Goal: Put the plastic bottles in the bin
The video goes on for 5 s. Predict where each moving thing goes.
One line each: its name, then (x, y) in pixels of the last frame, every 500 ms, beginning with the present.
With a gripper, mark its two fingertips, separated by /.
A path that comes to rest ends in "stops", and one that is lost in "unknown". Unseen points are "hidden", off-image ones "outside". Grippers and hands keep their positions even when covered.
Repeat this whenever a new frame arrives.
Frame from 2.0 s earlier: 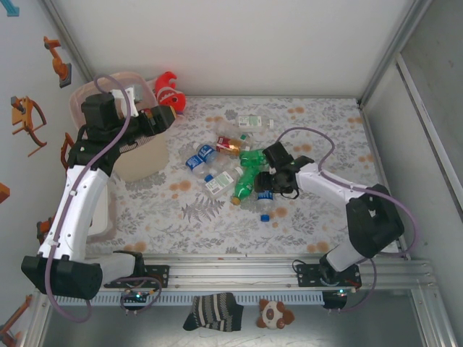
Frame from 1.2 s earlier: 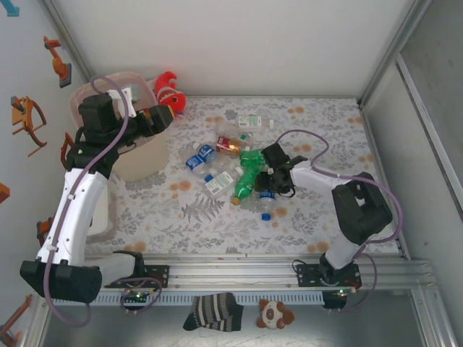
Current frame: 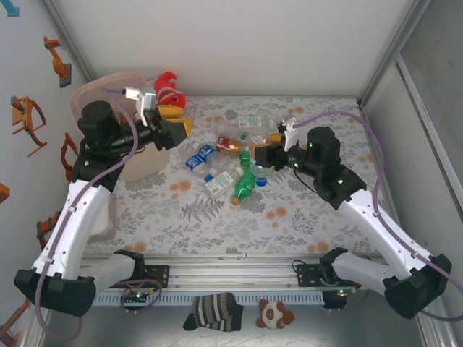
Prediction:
clear Pepsi bottle with blue cap: (259, 157) (247, 145) (231, 140) (222, 140) (217, 139) (167, 96) (130, 88) (124, 98) (122, 106) (124, 114) (126, 121)
robot's left gripper: (183, 111)/(192, 124) (211, 125)/(214, 149) (232, 136)/(229, 161) (232, 142)/(230, 160) (224, 135)/(225, 152) (168, 85)/(181, 93) (120, 81)/(133, 77) (118, 98)/(122, 85) (117, 113)/(116, 100) (118, 117)/(114, 95) (107, 97)/(102, 76)
robot's right gripper: (252, 146)/(262, 140) (240, 144)/(246, 130) (224, 141)/(228, 123) (218, 143)/(221, 125) (227, 149)/(234, 121) (232, 152)/(242, 127) (234, 151)/(244, 127) (233, 151)/(243, 129) (235, 151)/(245, 130) stops

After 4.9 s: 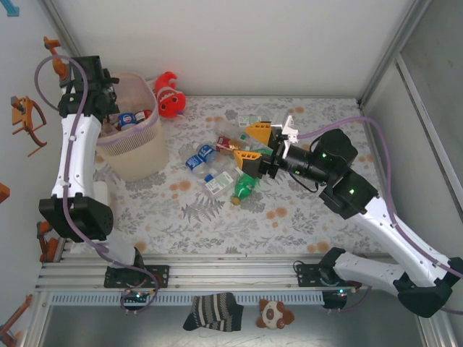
robot's left gripper: (108, 102)/(103, 78) (114, 90)/(115, 73) (125, 111)/(128, 98) (128, 114)/(130, 101) (119, 92)/(122, 77) (141, 87)/(153, 77) (160, 110)/(173, 109) (158, 119)/(171, 120) (158, 125)/(172, 125) stops
robot's right gripper: (236, 152)/(246, 132) (236, 152)/(247, 132) (236, 151)/(248, 132) (237, 150)/(249, 132) (247, 138)/(266, 131) (258, 142)/(270, 145) (253, 152)/(267, 160) (247, 163)/(262, 174) (246, 167)/(259, 178) (247, 168)/(257, 177) (251, 169)/(261, 177)

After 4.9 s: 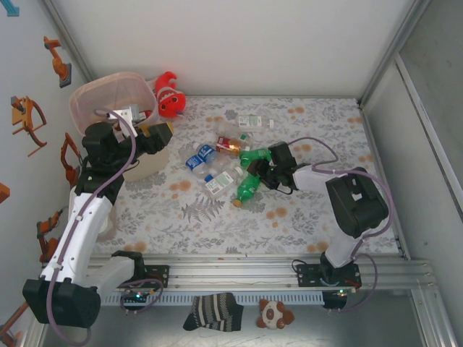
green bottle with yellow cap: (249, 186) (255, 171) (252, 160) (245, 153) (241, 150) (240, 150) (241, 150) (242, 150) (231, 140) (193, 113) (141, 91)
robot's left gripper: (158, 125)/(171, 126) (161, 123)/(174, 126) (191, 127)/(200, 140) (223, 135)/(226, 159) (246, 146)/(243, 172) (248, 148)/(244, 170) (248, 147)/(245, 167) (247, 148)/(245, 166) (239, 139)/(240, 156) (193, 104)/(205, 115) (127, 83)/(145, 87)
robot's right gripper: (249, 170)/(259, 179) (253, 153)/(265, 155) (244, 145)/(253, 135) (236, 146)/(242, 129) (232, 154)/(236, 134) (233, 156)/(238, 135) (234, 156)/(239, 135) (234, 157)/(241, 132) (245, 155)/(254, 128) stops

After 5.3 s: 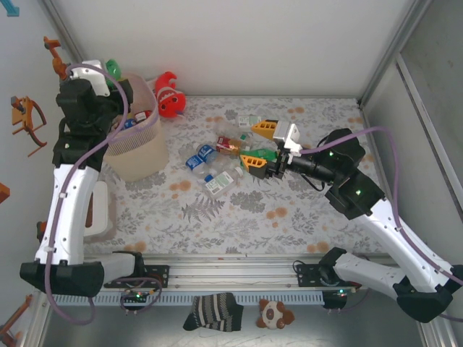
green bottle with yellow cap: (114, 85) hidden hidden (124, 116) (129, 111) (130, 108) (127, 113) (123, 115) (111, 111) stops
robot's left gripper: (106, 82)/(124, 81) (108, 89)/(125, 92) (115, 92)/(128, 99) (119, 99)/(132, 105) (121, 112)/(139, 117) (122, 108)/(146, 113) (124, 91)/(138, 94) (132, 106)/(141, 107) (130, 103)/(139, 103) (131, 96)/(140, 96) (142, 99)/(152, 101)
robot's right gripper: (242, 156)/(251, 131) (242, 157)/(251, 132) (241, 157)/(250, 133) (241, 157)/(251, 133) (239, 157)/(249, 133) (239, 157)/(249, 134) (239, 157)/(249, 133) (239, 157)/(249, 133) (238, 149)/(250, 128) (235, 130)/(251, 119) (259, 119)/(277, 127)

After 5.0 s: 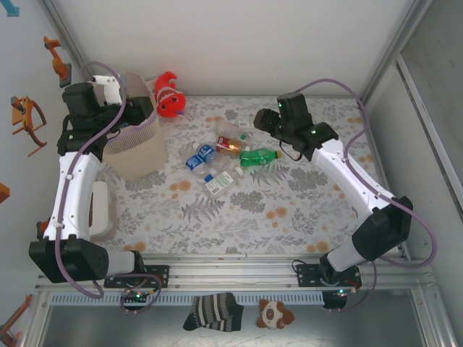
green bottle with yellow cap: (259, 157) (259, 157) (259, 157) (259, 158) (262, 155) (268, 143) (266, 121) (255, 123) (246, 130) (241, 132) (238, 133)
robot's left gripper: (142, 100)/(153, 101) (146, 100)/(156, 101) (145, 100)/(156, 101) (145, 100)/(156, 102) (146, 101)/(157, 103) (157, 102)/(168, 106) (194, 110)/(203, 123) (219, 115)/(223, 135) (237, 131)/(236, 154) (243, 140)/(240, 160) (243, 142)/(241, 159)
robot's right gripper: (260, 119)/(277, 127) (270, 138)/(279, 154) (259, 146)/(265, 165) (260, 150)/(263, 167) (262, 153)/(264, 167) (271, 134)/(277, 147) (263, 110)/(272, 115) (252, 116)/(259, 109) (238, 136)/(242, 121) (232, 139)/(235, 123) (230, 142)/(234, 126)

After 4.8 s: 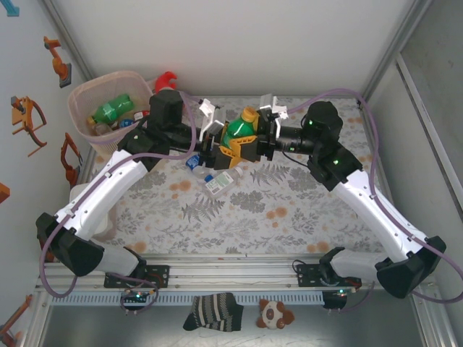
green bottle with yellow cap: (238, 133) (238, 133) (231, 130) (199, 112) (160, 93) (145, 93) (134, 95) (137, 106) (130, 119) stops
robot's left gripper: (243, 141)/(241, 160) (243, 142)/(241, 159) (237, 138)/(237, 156) (206, 116)/(216, 131) (140, 97)/(156, 101) (123, 96)/(138, 96) (134, 105)/(146, 102) (130, 110)/(147, 105) (121, 102)/(135, 100) (134, 111)/(140, 110) (137, 112)/(143, 111)
robot's right gripper: (230, 141)/(234, 126) (230, 143)/(234, 126) (235, 144)/(243, 123) (239, 145)/(250, 124) (240, 146)/(251, 125) (240, 149)/(250, 128) (240, 148)/(251, 127) (241, 148)/(251, 128) (241, 148)/(251, 128) (241, 148)/(251, 129) (242, 141)/(254, 124)

